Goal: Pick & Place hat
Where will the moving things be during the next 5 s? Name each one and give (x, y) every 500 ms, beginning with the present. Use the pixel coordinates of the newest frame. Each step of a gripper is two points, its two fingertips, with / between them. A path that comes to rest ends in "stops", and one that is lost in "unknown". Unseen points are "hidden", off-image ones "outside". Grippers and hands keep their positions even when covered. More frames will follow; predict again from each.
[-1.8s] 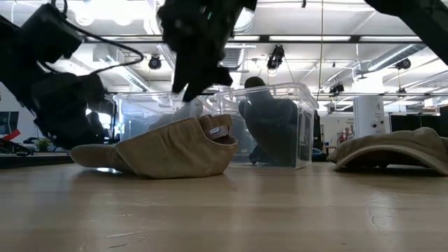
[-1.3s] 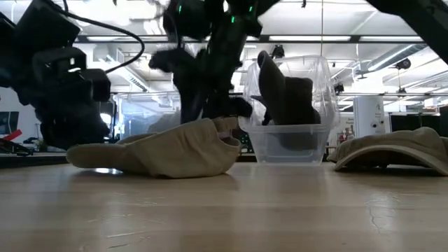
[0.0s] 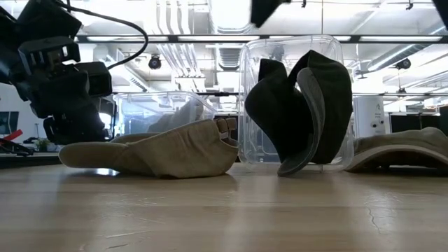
clear plastic bin: (295, 103) (295, 103) (295, 103) (288, 112) (279, 122) (270, 125) (266, 127) stops
black cap: (279, 109) (279, 109) (279, 109) (277, 108) (274, 120) (266, 128) (262, 130) stops
dark green cap: (319, 112) (319, 112) (319, 112) (314, 79) (302, 69) (288, 87) (283, 97) stops
robot's right gripper: (252, 26)/(256, 29) (277, 36)/(277, 37) (283, 57)/(283, 54) (275, 58)/(275, 58) (274, 97)/(274, 97) (267, 110)/(267, 109) (262, 110)/(263, 107) (262, 56)/(265, 57) (300, 9)/(299, 16) (423, 62)/(412, 61) (404, 132)/(401, 119)

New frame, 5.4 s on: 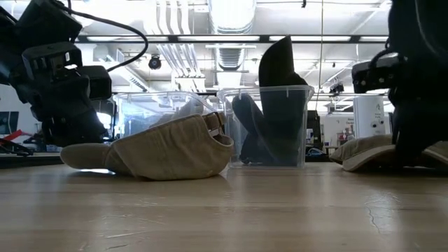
khaki cap: (396, 150) (389, 149) (371, 137) (236, 35) (194, 18) (184, 62) (175, 105) (174, 112) (174, 115) stops
robot's left gripper: (103, 148)/(103, 129) (101, 149)/(101, 131) (100, 150)/(101, 131) (101, 149)/(101, 130) (104, 43)/(96, 6) outside outside outside outside outside (37, 51)/(11, 9)
robot's right gripper: (397, 161)/(396, 145) (392, 156)/(395, 146) (370, 117)/(370, 117) outside outside (208, 22)/(207, 22) (189, 64)/(189, 64) (178, 89)/(177, 89) (176, 69)/(174, 66) (193, 52)/(190, 47) (237, 28)/(229, 28)

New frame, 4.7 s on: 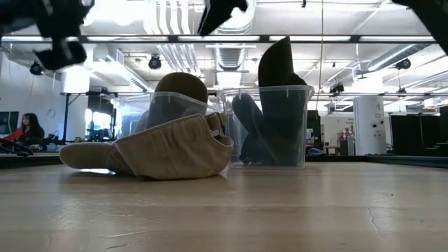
tan cap with strap: (156, 149) (156, 149) (156, 149) (156, 149) (159, 151) (164, 153) (162, 153) (180, 155) (197, 156) (204, 158) (279, 141)
robot's left gripper: (95, 11)/outside (25, 54)/outside (50, 22)/outside (83, 108)/(61, 95) (85, 167)/(68, 162) (152, 43)/(136, 4) (112, 163)/(104, 167) (144, 153)/(152, 129) (168, 66)/(162, 12) (139, 122)/(134, 114) (156, 169)/(140, 147)
robot's right gripper: (200, 37)/(199, 35) (247, 31)/(239, 31) (244, 38)/(242, 48) (176, 80)/(187, 88) (190, 122)/(203, 127) (233, 99)/(241, 107) (239, 102)/(249, 109) (251, 87)/(275, 109) (262, 71)/(302, 102) (259, 89)/(298, 118) (296, 110)/(336, 135)

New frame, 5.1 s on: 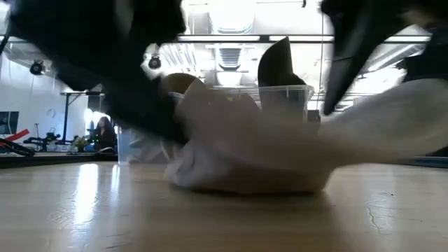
tan cap with strap: (298, 137) (318, 161) (301, 160) (288, 152) (303, 156) (299, 156) (295, 157) (289, 118) (181, 4) (201, 8) (199, 59)
robot's left gripper: (177, 139)/(158, 104) (195, 93)/(171, 65) (240, 82)/(230, 76) (191, 183)/(185, 186) (174, 182)/(186, 172) (172, 183)/(186, 170) (166, 186)/(179, 171) (169, 120)/(180, 91) outside outside outside
robot's right gripper: (323, 115)/(363, 137) (406, 113)/outside outside outside (416, 72)/outside (388, 176)/(445, 215) (326, 161)/(367, 197) (393, 140)/(393, 140) outside outside (227, 40)/(227, 40)

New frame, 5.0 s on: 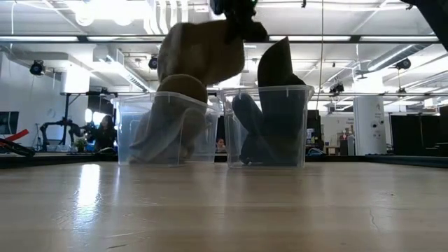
tan cap with strap: (199, 59) (186, 86) (174, 102) (165, 106) (164, 105) (165, 102) (166, 100) (167, 98) (166, 100) (165, 104) (165, 104)
khaki cap: (174, 117) (173, 120) (168, 125) (161, 129) stops
robot's left gripper: outside outside outside outside outside outside outside (149, 30)/(158, 15) (143, 94)/(154, 81) (150, 80)/(160, 67) outside
robot's right gripper: (227, 40)/(227, 40) (202, 61)/(201, 59) (189, 88)/(188, 86) (179, 92)/(178, 90) (177, 89)/(176, 85) (181, 88)/(177, 78) (183, 76)/(180, 66) (180, 72)/(177, 61) (186, 65)/(183, 53) (208, 35)/(207, 28) outside

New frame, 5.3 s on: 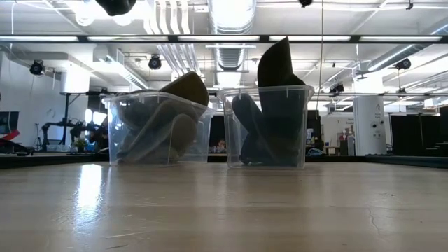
robot's left gripper: outside outside outside outside outside (108, 13)/outside (115, 47)/(105, 25) (111, 73)/(103, 53) stops
robot's right gripper: outside outside (332, 2)/(324, 26) (338, 49)/(333, 67) (349, 96)/(345, 109) (346, 63)/(342, 79) (345, 60)/(343, 76) (345, 60)/(343, 76) stops

